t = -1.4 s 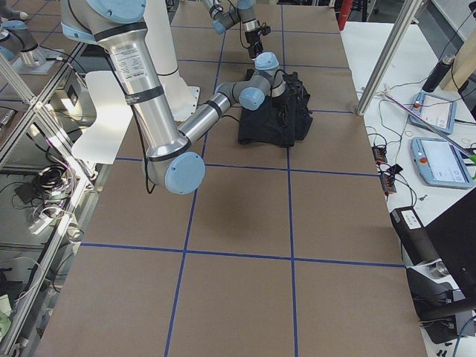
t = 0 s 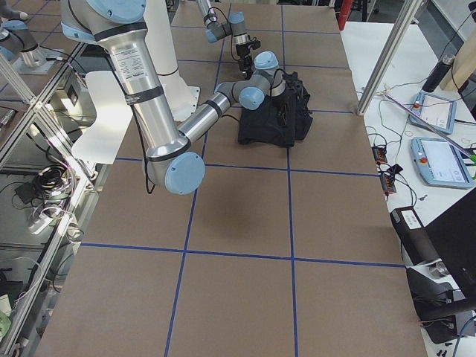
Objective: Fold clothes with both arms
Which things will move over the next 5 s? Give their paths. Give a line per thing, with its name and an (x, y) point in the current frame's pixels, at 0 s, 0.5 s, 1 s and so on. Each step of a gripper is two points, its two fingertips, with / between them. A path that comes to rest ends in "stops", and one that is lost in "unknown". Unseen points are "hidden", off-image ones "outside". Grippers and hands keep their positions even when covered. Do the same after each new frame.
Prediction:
black garment: (275, 109) (275, 107) (276, 105) (282, 101) (295, 94) (298, 94) (301, 93) stops
robot's left gripper: (250, 75)/(246, 78) (248, 77)/(248, 78) (255, 73)/(255, 73) (283, 63)/(283, 63) (312, 64)/(312, 65) (321, 60)/(320, 61) (315, 46)/(309, 52) (311, 41)/(304, 48) stops
robot's right gripper: (287, 111)/(286, 127) (287, 111)/(286, 126) (286, 111)/(285, 127) (286, 111)/(284, 126) (285, 111)/(284, 126) (282, 109)/(282, 124) (280, 104)/(277, 118) (283, 101)/(278, 114) (282, 108)/(277, 120) (277, 110)/(272, 121) (276, 113)/(272, 123)

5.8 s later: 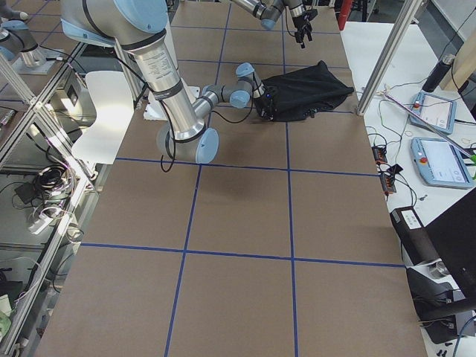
black garment: (302, 93) (301, 93) (297, 95) (288, 97) (282, 100) stops
robot's right gripper: (276, 116)/(274, 121) (275, 116)/(275, 116) (268, 113)/(268, 114) (247, 108)/(247, 108) (241, 108)/(241, 108) (246, 103)/(244, 110) (259, 94)/(256, 107) (267, 97)/(264, 107) (264, 103)/(263, 110) (261, 103)/(262, 108) (257, 105)/(258, 110)

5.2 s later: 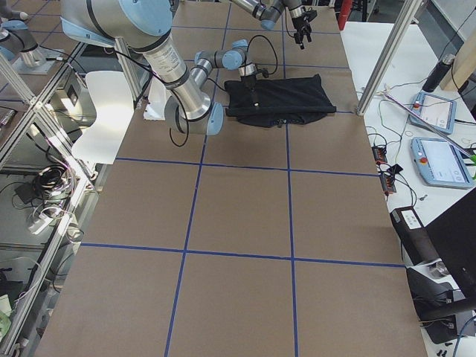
robot's right gripper: (255, 106)/(257, 110) (253, 108)/(255, 111) (252, 111)/(255, 113) (249, 126)/(252, 128) (251, 115)/(254, 118) (242, 104)/(245, 109) (234, 108)/(237, 111) (235, 113)/(237, 116) (235, 115)/(237, 117) (236, 117)/(236, 117) (230, 122)/(230, 122)

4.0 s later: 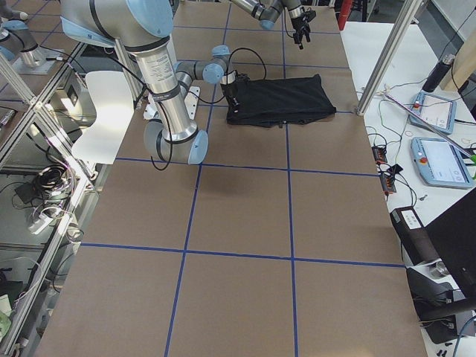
black garment: (279, 101) (276, 102) (273, 104) stops
robot's left gripper: (308, 43)/(301, 50) (308, 43)/(301, 50) (308, 43)/(301, 50) (308, 43)/(301, 50) (308, 43)/(302, 49) (308, 42)/(302, 48) (307, 42)/(301, 48) (307, 42)/(301, 48) (307, 42)/(301, 48) (307, 42)/(301, 48) (299, 47)/(294, 52)
robot's right gripper: (235, 115)/(237, 116) (236, 117)/(236, 117) (229, 122)/(229, 122) (222, 122)/(222, 122) (237, 112)/(237, 118) (253, 107)/(254, 117) (265, 111)/(267, 119) (267, 117)/(268, 124) (270, 121)/(272, 128) (274, 128)/(278, 135) (271, 112)/(274, 123)

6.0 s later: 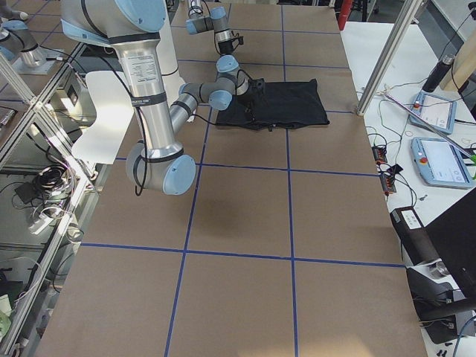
robot's left gripper: (233, 73)/(232, 76) (227, 78)/(227, 82) (221, 82)/(221, 86) (220, 85)/(220, 87) stops
robot's right gripper: (255, 107)/(254, 121) (254, 105)/(254, 120) (254, 105)/(254, 120) (254, 104)/(253, 119) (254, 104)/(253, 119) (254, 104)/(253, 119) (254, 105)/(253, 119) (252, 105)/(252, 120) (245, 107)/(243, 121) (247, 110)/(242, 123) (249, 115)/(246, 127)

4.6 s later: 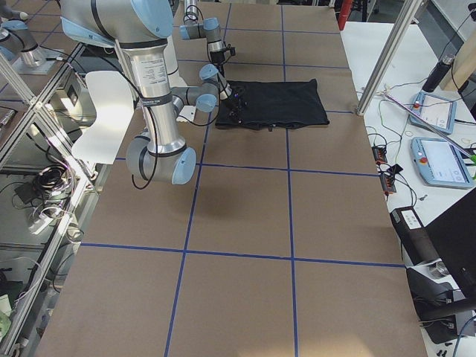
black garment: (271, 105) (271, 105) (271, 105) (271, 105) (270, 105) (270, 104) (269, 104) (265, 103) (258, 102) (265, 103) (273, 104)
robot's left gripper: (224, 86)/(224, 86) (223, 86)/(223, 86) (223, 86)/(223, 86) (223, 86)/(223, 86) (223, 86)/(223, 86) (223, 86)/(223, 86) (223, 85)/(223, 85) (221, 77)/(221, 77) (219, 68)/(219, 68) (236, 66)/(236, 66) (259, 62)/(259, 62)
robot's right gripper: (247, 110)/(243, 124) (249, 115)/(247, 128) (250, 118)/(248, 129) (250, 122)/(248, 132) (250, 122)/(249, 128) (250, 124)/(250, 125) (249, 118)/(249, 118) (236, 113)/(236, 114) (230, 109)/(230, 110) (240, 110)/(240, 111) (253, 113)/(253, 113)

